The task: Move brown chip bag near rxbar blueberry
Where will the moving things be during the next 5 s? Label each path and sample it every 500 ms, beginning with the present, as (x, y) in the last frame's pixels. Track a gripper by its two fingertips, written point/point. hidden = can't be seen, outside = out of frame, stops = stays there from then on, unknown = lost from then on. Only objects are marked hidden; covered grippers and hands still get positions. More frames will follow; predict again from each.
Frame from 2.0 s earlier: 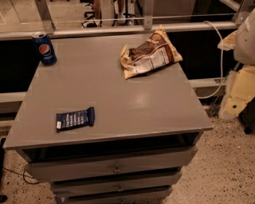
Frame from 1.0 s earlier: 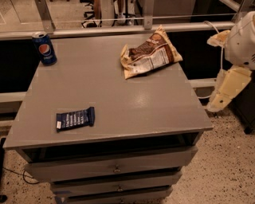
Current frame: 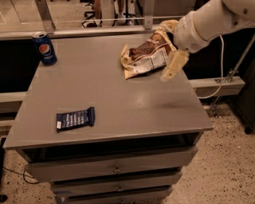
brown chip bag: (150, 55) (150, 55) (150, 55) (151, 55) (151, 54) (149, 53) (147, 53) (143, 54) (141, 60) stops
robot gripper with yellow fingers: (163, 80)/(161, 25) (150, 73)/(152, 25) (144, 67)/(150, 24) (143, 65)/(151, 29) (142, 61)/(148, 37) (139, 52)/(141, 42) (138, 48)/(139, 44) (136, 41)/(137, 37) (135, 33)/(135, 29) (136, 29)/(135, 26) (140, 31)/(139, 27)

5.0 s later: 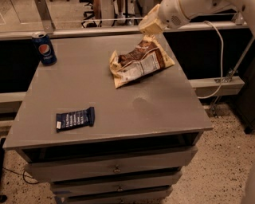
brown chip bag: (141, 62) (141, 62) (141, 62) (141, 62) (141, 62) (137, 60) (132, 59) (121, 63) (107, 70) (98, 72) (93, 73)
robot gripper with yellow fingers: (140, 31)/(139, 27) (143, 44)/(149, 28) (142, 55)/(155, 29) (139, 64)/(158, 30) (135, 68)/(155, 37) (132, 63)/(147, 41) (130, 58)/(139, 44) (121, 60)/(130, 47) (107, 66)/(117, 55) (97, 68)/(107, 58) (91, 69)/(102, 59)

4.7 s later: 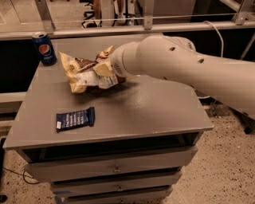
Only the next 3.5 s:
brown chip bag: (95, 72) (93, 74) (89, 76) (90, 76) (91, 78) (91, 81) stops
robot gripper with yellow fingers: (94, 69)/(104, 59) (90, 69)/(101, 59) (86, 71)/(98, 62) (88, 71)/(98, 62) (83, 74)/(102, 60) (80, 77)/(109, 58) (90, 73)/(117, 56) (112, 66)/(139, 51)

